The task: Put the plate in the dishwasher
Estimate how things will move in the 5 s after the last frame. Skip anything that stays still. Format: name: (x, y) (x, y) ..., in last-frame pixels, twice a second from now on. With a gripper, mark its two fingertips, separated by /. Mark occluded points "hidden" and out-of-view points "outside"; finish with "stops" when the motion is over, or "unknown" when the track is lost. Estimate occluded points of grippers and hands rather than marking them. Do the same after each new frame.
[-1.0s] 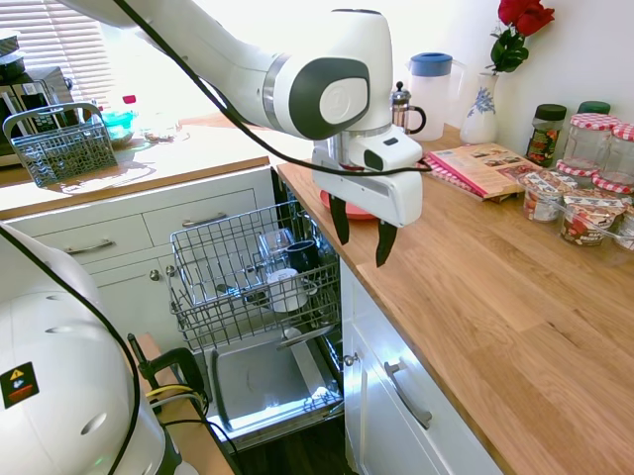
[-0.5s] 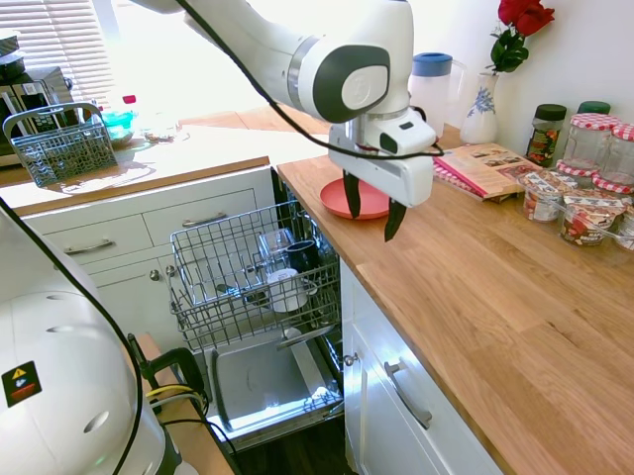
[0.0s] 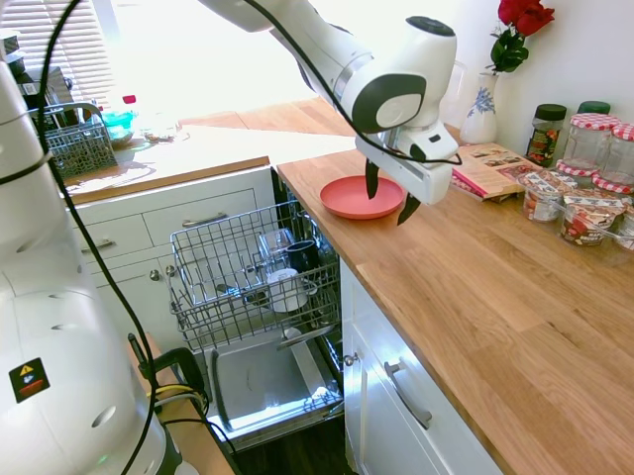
red plate: (363, 197) (363, 197) (363, 197) (361, 197) (360, 195) (348, 177) (277, 136) (221, 179) (227, 226) (231, 245) (235, 252)
robot gripper: (371, 199)/(398, 225) (369, 193)/(395, 218) (377, 199)/(396, 219) (383, 206)/(392, 216) (387, 206)/(390, 212) (376, 175)/(379, 182) (302, 120)/(306, 122) (230, 152)/(233, 151) (224, 196)/(229, 194) (225, 216)/(230, 214) (235, 224)/(240, 222)

